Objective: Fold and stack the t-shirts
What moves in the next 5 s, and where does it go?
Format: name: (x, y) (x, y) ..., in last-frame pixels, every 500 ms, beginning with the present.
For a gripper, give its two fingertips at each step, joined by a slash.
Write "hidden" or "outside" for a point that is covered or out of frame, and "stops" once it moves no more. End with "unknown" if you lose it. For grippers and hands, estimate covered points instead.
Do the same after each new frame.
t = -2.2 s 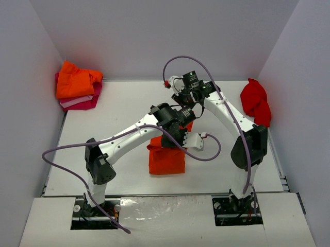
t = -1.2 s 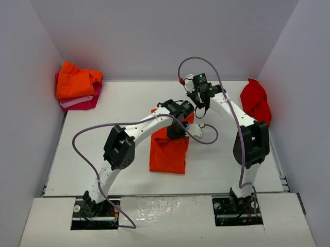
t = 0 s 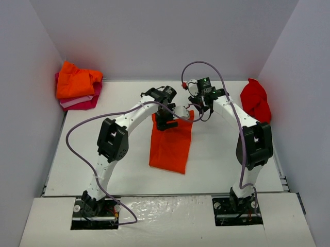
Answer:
orange t-shirt: (171, 142) (171, 142) (170, 142) (167, 145) (167, 145) (167, 144) (169, 134) (172, 127) stops
robot's left gripper: (162, 121)/(164, 132) (167, 125)/(168, 135) (168, 131)/(168, 132) (160, 138)/(160, 139) (159, 146)/(159, 147) (159, 148)/(159, 149) (161, 142)/(161, 144) (160, 117)/(163, 132) (168, 108)/(169, 125) (132, 116)/(142, 130) (125, 113)/(137, 123)
robot's right gripper: (200, 110)/(203, 107) (203, 110)/(206, 107) (203, 110)/(206, 108) (199, 111)/(201, 110) (179, 122)/(180, 121) (172, 135)/(173, 134) (174, 123)/(175, 122) (180, 109)/(184, 104) (186, 103)/(190, 99) (189, 132)/(192, 129) (187, 134)/(189, 131)

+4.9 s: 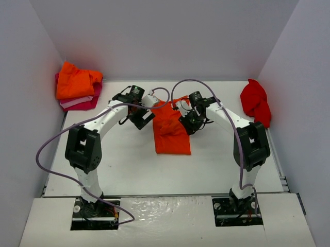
orange t-shirt: (172, 127) (172, 127) (171, 122) (170, 121) (170, 121) (170, 121) (170, 121) (169, 128) (169, 148) (168, 157) (168, 150)
robot's left gripper: (130, 114)/(141, 126) (93, 96)/(109, 102) (92, 103)/(107, 108) (94, 102)/(109, 107) (121, 107)/(132, 116) (158, 136)/(161, 150) (160, 135)/(163, 148) (164, 144)/(164, 146) (160, 159)/(159, 161) (162, 159)/(162, 160) (168, 146)/(168, 147)
robot's right gripper: (188, 134)/(190, 131) (174, 134)/(175, 131) (162, 119)/(164, 117) (163, 112)/(169, 104) (187, 104)/(194, 97) (216, 95)/(226, 90) (215, 103)/(224, 97) (216, 105)/(225, 100) stops

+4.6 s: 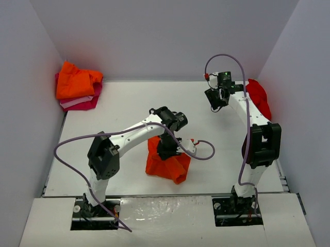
orange t-shirt: (168, 158) (168, 149) (167, 148) (167, 150) (167, 149) (167, 146) stops
robot's left gripper: (164, 158)/(163, 160) (168, 144)/(167, 145) (165, 145)/(165, 146) (159, 157)/(159, 158) (162, 153)/(162, 154) (160, 131)/(162, 142) (152, 129)/(155, 141) (156, 127)/(160, 138) (160, 133)/(161, 135) (156, 125)/(161, 135) (157, 123)/(161, 132)
robot's right gripper: (215, 106)/(225, 101) (216, 106)/(226, 101) (215, 106)/(224, 101) (213, 110)/(222, 105) (213, 110)/(222, 105) (213, 114)/(222, 109) (216, 105)/(222, 102) (216, 109)/(222, 105) (216, 111)/(222, 107) (215, 115)/(222, 111) (215, 115)/(222, 111)

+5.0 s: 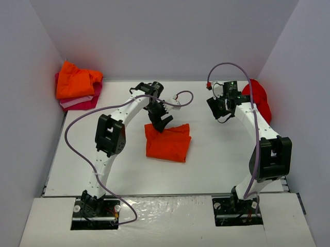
orange t-shirt: (168, 144) (168, 144) (168, 144) (168, 144) (168, 144) (168, 144) (167, 144) (166, 145) (162, 142) (160, 139) (158, 138)
robot's left gripper: (157, 123)/(161, 132) (160, 129)/(162, 136) (160, 131)/(163, 138) (159, 131)/(162, 138) (160, 133)/(161, 136) (160, 136)/(160, 137) (158, 130)/(158, 130) (150, 135)/(150, 136) (147, 132)/(148, 133) (146, 127)/(146, 128) (142, 124)/(143, 125)

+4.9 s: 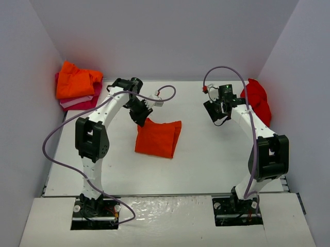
orange t-shirt: (158, 138) (156, 136) (151, 134) (151, 134) (151, 134) (151, 134) (151, 134) (151, 134) (151, 133) (149, 128) (150, 124)
robot's left gripper: (142, 126)/(143, 127) (144, 127)/(144, 128) (138, 128)/(138, 128) (136, 124)/(139, 127) (126, 112)/(136, 121) (128, 131)/(137, 134) (120, 130)/(129, 131) (115, 128)/(124, 128) (118, 131)/(126, 130) (129, 135)/(136, 135) (126, 135)/(134, 135)
robot's right gripper: (212, 118)/(219, 113) (213, 120)/(220, 115) (213, 121)/(220, 117) (213, 121)/(220, 117) (211, 122)/(218, 117) (205, 119)/(206, 118) (174, 142)/(177, 132) (161, 150)/(161, 139) (162, 149)/(162, 143) (159, 143)/(159, 141) (160, 120)/(160, 117)

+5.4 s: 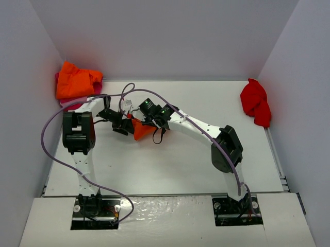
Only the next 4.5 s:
orange t-shirt: (150, 124) (148, 126) (150, 124) (150, 121) (150, 119) (149, 125) (149, 128) (148, 127) (149, 131) (149, 136)
robot's left gripper: (128, 135)/(135, 133) (128, 134)/(133, 127) (133, 134)/(135, 125) (133, 140)/(135, 131) (134, 142)/(136, 134) (135, 143)/(136, 135) (135, 143)/(136, 136) (135, 143)/(136, 136) (135, 143)/(137, 136) (133, 140)/(134, 135)
robot's right gripper: (159, 121)/(159, 119) (161, 124)/(161, 122) (161, 125)/(161, 123) (161, 121)/(162, 119) (162, 118)/(162, 117) (154, 131)/(154, 129) (151, 141)/(151, 139) (152, 127)/(153, 125) (151, 142)/(152, 140) (152, 146)/(153, 144)

